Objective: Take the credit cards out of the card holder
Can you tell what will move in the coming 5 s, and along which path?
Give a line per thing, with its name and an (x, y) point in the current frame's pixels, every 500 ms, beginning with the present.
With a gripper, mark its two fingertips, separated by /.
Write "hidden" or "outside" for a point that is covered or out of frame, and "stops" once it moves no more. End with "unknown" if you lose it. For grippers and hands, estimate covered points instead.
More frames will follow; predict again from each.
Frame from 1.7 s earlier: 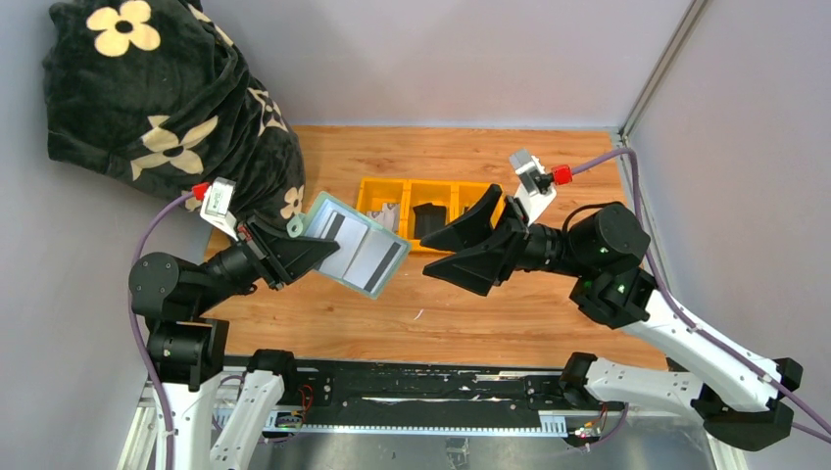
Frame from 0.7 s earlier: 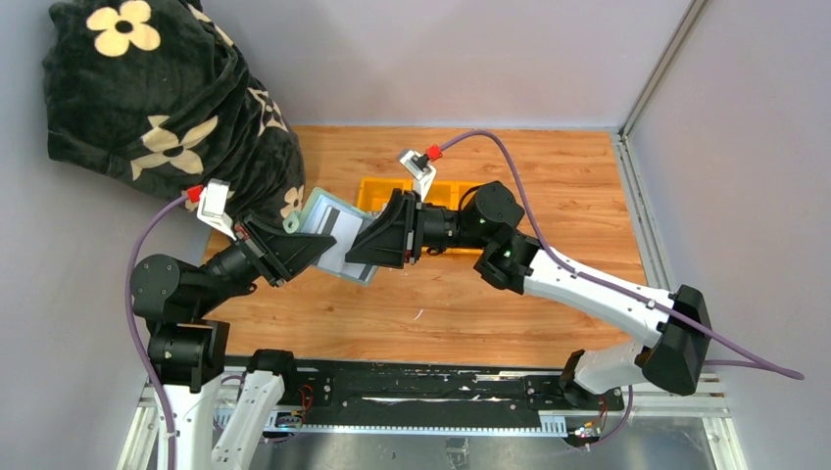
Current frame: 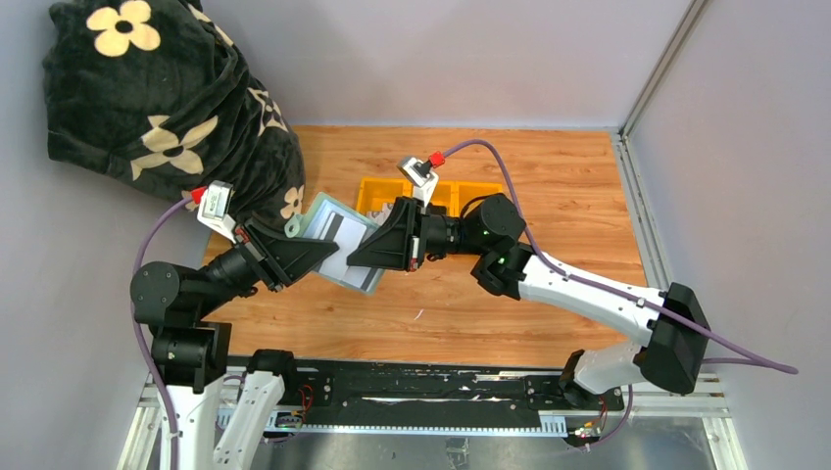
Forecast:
robot's right gripper: (347, 259)/(347, 259) (355, 264)/(355, 264) (361, 269)/(360, 267) (358, 261)/(357, 260) (354, 250)/(352, 248) (359, 253)/(359, 253) (366, 253)/(363, 250) (358, 244)/(355, 242) (351, 245)/(351, 245) (346, 243)/(346, 243) (354, 253)/(354, 253)

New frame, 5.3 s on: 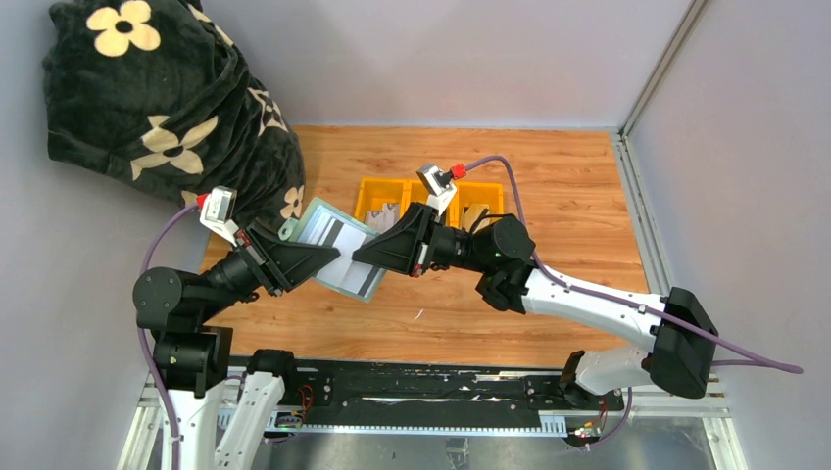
green card holder: (340, 251) (327, 238) (318, 232) (318, 234) (322, 238) (321, 241) (322, 242) (324, 245) (325, 247) (323, 243) (320, 241)
first white striped card: (339, 249) (332, 243) (327, 241) (325, 241) (323, 241) (321, 239) (325, 242) (327, 245) (328, 247) (325, 245) (323, 242)
second white striped card: (360, 265) (348, 252) hidden hidden (342, 253) (340, 262) (341, 263) (343, 266) (345, 267) (343, 262) (341, 258)
robot's left gripper: (335, 245)/(335, 247) (330, 239)/(331, 240) (327, 237)/(328, 238) (325, 238)/(326, 240) (323, 238)/(325, 241) (332, 237)/(333, 242) (330, 234)/(331, 237) (330, 235)/(330, 236) (327, 232)/(327, 232) stops
robot's right gripper: (353, 257)/(353, 257) (349, 260)/(347, 257) (341, 256)/(338, 253) (339, 256)/(335, 253) (330, 251)/(329, 250) (327, 252)/(327, 252) (331, 256)/(331, 256) (337, 262)/(337, 262) (343, 264)/(339, 261) (340, 251)/(334, 248) (338, 247)/(334, 244)

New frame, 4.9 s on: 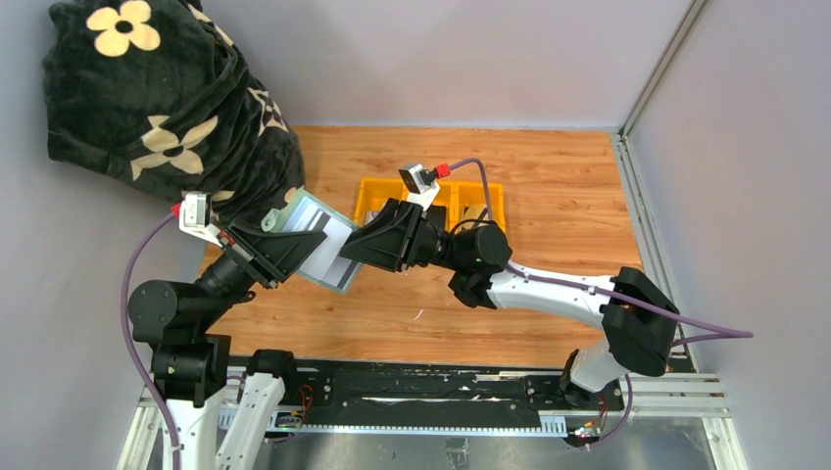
robot's left gripper: (323, 230)/(323, 231) (321, 231)/(322, 234) (322, 228)/(323, 229) (318, 224)/(319, 225) (315, 222)/(315, 223) (313, 224)/(313, 224) (313, 224)/(313, 224) (311, 223)/(311, 224) (304, 221)/(304, 222) stops
robot's right gripper: (341, 249)/(335, 245) (332, 243)/(332, 243) (337, 247)/(337, 247) (340, 250)/(340, 250) (348, 253)/(343, 249) (341, 246)/(341, 246) (341, 249)/(341, 249) (338, 252)/(338, 252) (347, 260)/(347, 260) (338, 257)/(336, 256) (328, 258)/(325, 255)

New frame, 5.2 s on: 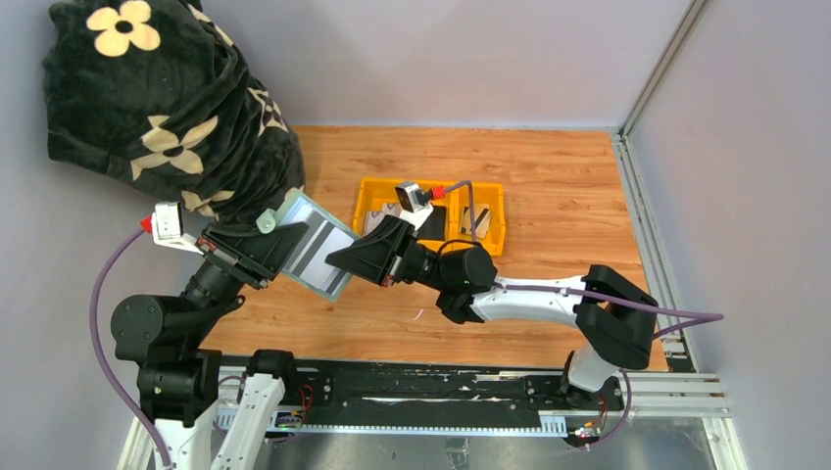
green card holder: (316, 244) (312, 242) (312, 241) (313, 241) (313, 242) (314, 244) (322, 261) (317, 274) (317, 279) (322, 276) (332, 255)
first white striped card: (325, 254) (359, 257) (373, 237) (384, 219) (382, 221) (382, 223) hidden hidden hidden hidden hidden
second white striped card: (334, 265) (331, 261) (332, 261) (332, 261) (332, 262) (333, 264) (336, 282) (323, 297) (322, 304) (326, 302) (327, 282)
robot's left gripper: (301, 219)/(302, 220) (296, 216)/(297, 216) (294, 216)/(296, 217) (298, 218)/(300, 218) (299, 218)/(300, 218) (300, 220)/(301, 220) (319, 237)/(320, 239) (329, 254)/(330, 256) stops
robot's right gripper: (327, 258)/(327, 258) (363, 260)/(363, 260) (386, 209)/(386, 209) (381, 220)/(381, 220) (375, 218)/(380, 217) (372, 197)/(394, 193) (375, 250)/(368, 213) (349, 299)/(340, 268) (348, 271)/(358, 234) (334, 280)/(332, 265) (356, 256)/(356, 255)

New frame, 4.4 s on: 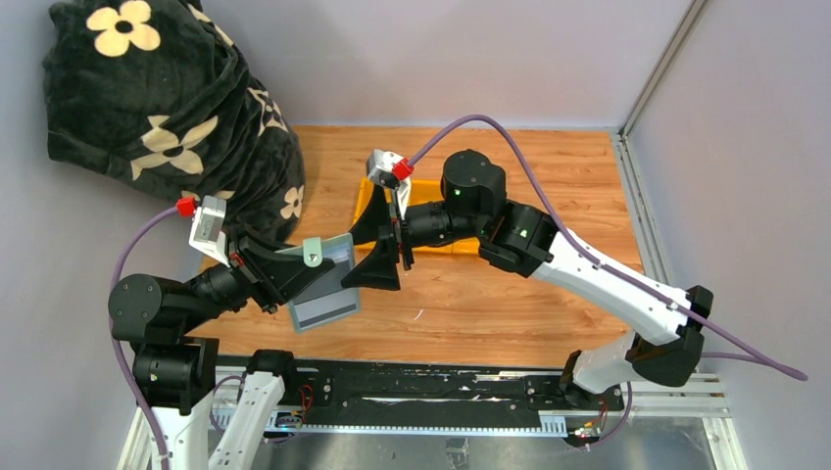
green card holder: (319, 282) (329, 261) (339, 240) (335, 223) (320, 241) (312, 258) (310, 260) (315, 266) (329, 278) (341, 297) (348, 310)
second white striped card: (326, 308) (327, 288) (328, 268) (323, 247) hidden hidden hidden hidden hidden hidden (329, 306)
robot's left gripper: (331, 255)/(332, 258) (329, 251)/(332, 259) (333, 263)/(334, 267) (321, 238)/(321, 239) (287, 243)/(288, 244) (279, 255)/(279, 256) (280, 256)/(281, 257) (283, 258)/(284, 259) (309, 266)/(314, 275) (331, 297)/(332, 303) (334, 303)/(334, 309)
robot's right gripper: (341, 282)/(341, 246) (339, 266)/(339, 265) (359, 233)/(359, 232) (345, 248)/(354, 217) (374, 228)/(396, 197) (330, 261)/(348, 232) (297, 269)/(315, 238) (310, 255)/(310, 254) (338, 281)/(338, 279) (365, 305)/(364, 303) (371, 318)/(370, 316)

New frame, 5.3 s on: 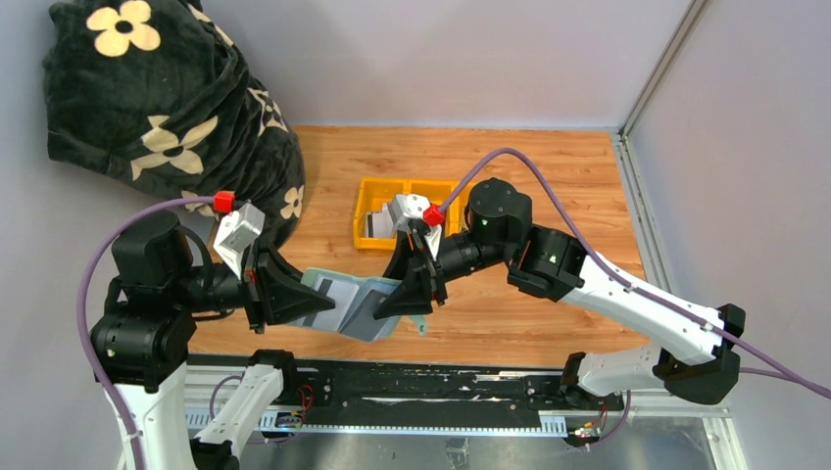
green card holder: (348, 305) (338, 256) (345, 246) (347, 245) (339, 238) (336, 239) (336, 242) (341, 245) stops
second white striped card: (330, 302) (326, 259) (332, 251) (335, 250) (330, 246) (329, 245) (331, 248) (338, 251) (345, 255) (348, 254) (355, 256)
robot's left gripper: (335, 298)/(335, 298) (329, 251)/(330, 251) (336, 242)/(336, 242) (337, 244)/(338, 244) (333, 240)/(333, 240) (331, 231)/(331, 233) (336, 239)/(337, 242) stops
robot's right gripper: (373, 312)/(369, 298) (399, 236)/(403, 212) (356, 259)/(356, 250) (352, 259)/(350, 251) (341, 251)/(340, 249) (343, 247)/(338, 243) (338, 253)/(338, 253) (347, 256)/(345, 255) (356, 261)/(356, 261) (361, 263)/(359, 262) (369, 262)/(369, 262)

